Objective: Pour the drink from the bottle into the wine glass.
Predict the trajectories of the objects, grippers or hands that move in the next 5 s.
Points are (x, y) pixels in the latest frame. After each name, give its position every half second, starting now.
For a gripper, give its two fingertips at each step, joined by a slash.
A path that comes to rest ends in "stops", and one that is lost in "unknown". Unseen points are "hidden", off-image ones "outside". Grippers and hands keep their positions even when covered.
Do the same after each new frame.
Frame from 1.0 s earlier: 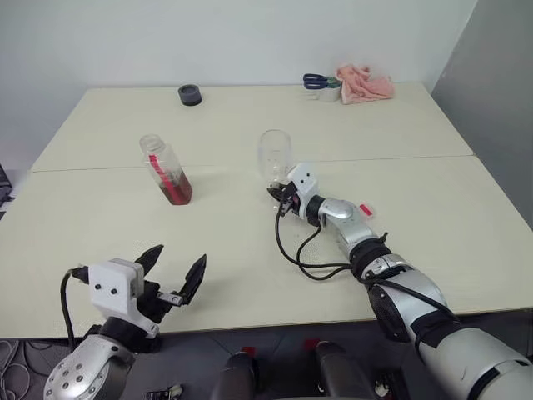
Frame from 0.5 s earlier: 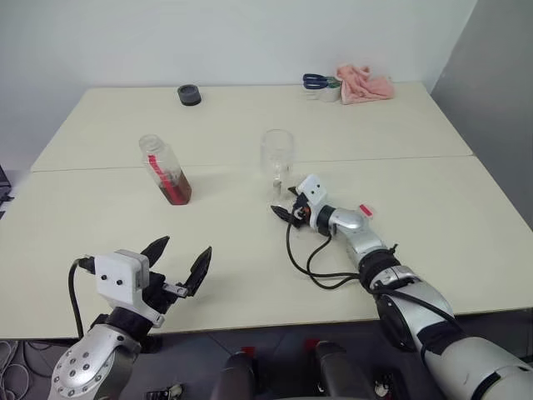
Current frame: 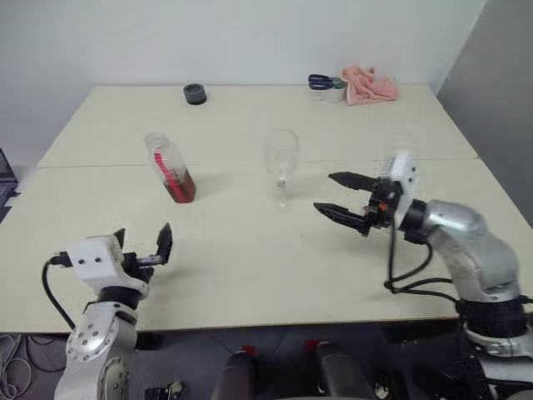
clear plastic drink bottle: (173, 170) (179, 168) (179, 168) (179, 168) (179, 168) (195, 152) (232, 120) (240, 121) (246, 113) (249, 105) (252, 98)
left gripper: (124, 228)/(168, 223) (132, 191)/(173, 185) (145, 178)/(184, 173) (157, 164)/(194, 160) (159, 155)/(197, 151) (185, 138)/(209, 139) (231, 106)/(253, 117) (243, 104)/(254, 126) (250, 97)/(254, 120) (255, 92)/(252, 114) (260, 86)/(251, 108)
right gripper: (314, 204)/(329, 175) (314, 201)/(327, 169) (315, 192)/(331, 162) (316, 185)/(334, 157) (317, 188)/(336, 160) (322, 176)/(344, 151) (331, 155)/(360, 135) (330, 156)/(359, 137) stops

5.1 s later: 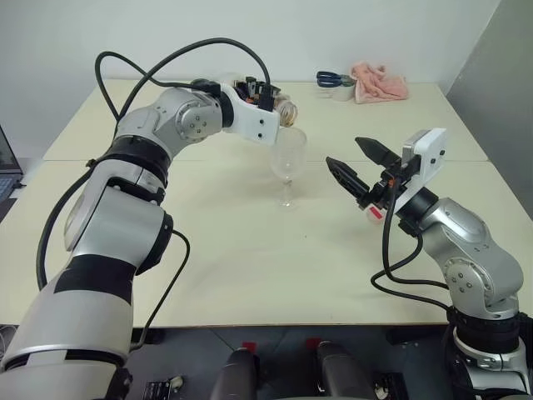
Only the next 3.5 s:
clear plastic drink bottle: (253, 97) (253, 96) (250, 93) (248, 88) (248, 86) (248, 82) (227, 102) (193, 138)
left gripper: (261, 85)/(251, 107) (261, 84)/(251, 106) (261, 82)/(248, 102) (260, 78)/(247, 99) (258, 74)/(248, 96) (256, 69)/(250, 92) (227, 86)/(234, 101) (179, 123)/(201, 124)
right gripper: (326, 157)/(355, 138) (326, 157)/(355, 138) (325, 157)/(354, 138) (324, 159)/(353, 139) (324, 159)/(353, 139) (324, 159)/(353, 139) (319, 182)/(343, 156) (311, 220)/(326, 185)

